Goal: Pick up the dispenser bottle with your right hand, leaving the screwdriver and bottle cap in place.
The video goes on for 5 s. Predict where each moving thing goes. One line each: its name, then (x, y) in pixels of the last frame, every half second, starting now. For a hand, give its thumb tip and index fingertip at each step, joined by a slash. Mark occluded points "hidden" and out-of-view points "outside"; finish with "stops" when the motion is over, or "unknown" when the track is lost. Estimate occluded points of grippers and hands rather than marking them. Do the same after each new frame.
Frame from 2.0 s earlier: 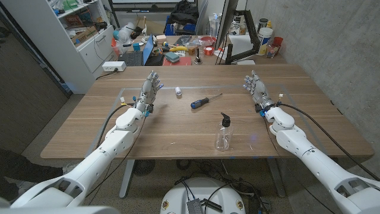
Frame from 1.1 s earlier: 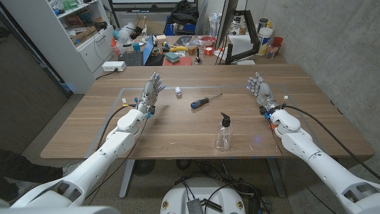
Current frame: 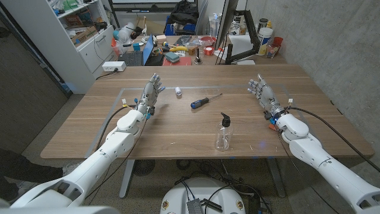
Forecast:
right robot hand: (248, 90)/(259, 74) (248, 90)/(259, 75) (249, 93)/(258, 78) (250, 94)/(258, 81) (251, 96)/(259, 84) (251, 98)/(258, 86) (251, 99)/(255, 88) (250, 100)/(251, 90) (250, 103)/(252, 93) (251, 106)/(253, 96) (250, 108)/(253, 98)

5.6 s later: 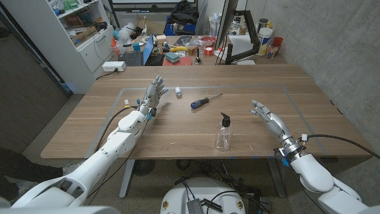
right robot hand: (249, 111)/(253, 101) (248, 112)/(249, 102) (245, 114)/(247, 103) (242, 116)/(244, 104) (237, 119)/(240, 105) (232, 121)/(237, 106) (227, 123)/(234, 106) (222, 126)/(231, 106) (216, 128)/(228, 106) (213, 131)/(226, 108) (210, 134)/(224, 108)

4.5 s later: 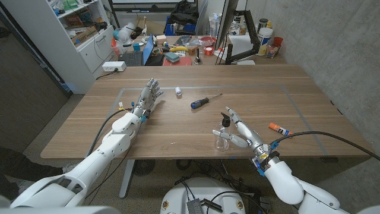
clear dispenser bottle with black pump: (223, 134) (223, 134) (222, 134) (221, 133) (221, 132) (221, 130) (222, 131) (224, 131) (225, 129) (226, 126) (226, 123)
right robot hand: (213, 131)/(226, 108) (210, 134)/(224, 108) (208, 136)/(224, 109) (209, 136)/(223, 109) (210, 134)/(222, 110) (211, 133)/(221, 113) (212, 134)/(222, 114) (214, 134)/(224, 114) (215, 132)/(225, 113) (215, 129)/(226, 110) (215, 126)/(225, 106)

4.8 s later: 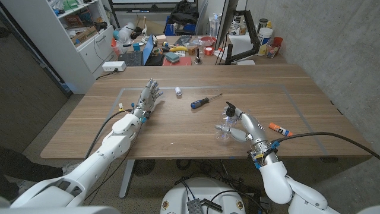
clear dispenser bottle with black pump: (226, 124) (226, 121) (226, 117) (226, 113) (228, 109) (230, 105) (232, 101) (234, 97) (235, 94) (237, 90) (238, 87)
right robot hand: (215, 127)/(226, 108) (215, 124)/(225, 104) (214, 121)/(224, 101) (215, 118)/(225, 97) (217, 114)/(227, 93) (218, 109)/(229, 89) (220, 106)/(231, 85) (222, 102)/(233, 81) (224, 99)/(235, 78) (225, 95)/(236, 74) (226, 92)/(238, 71)

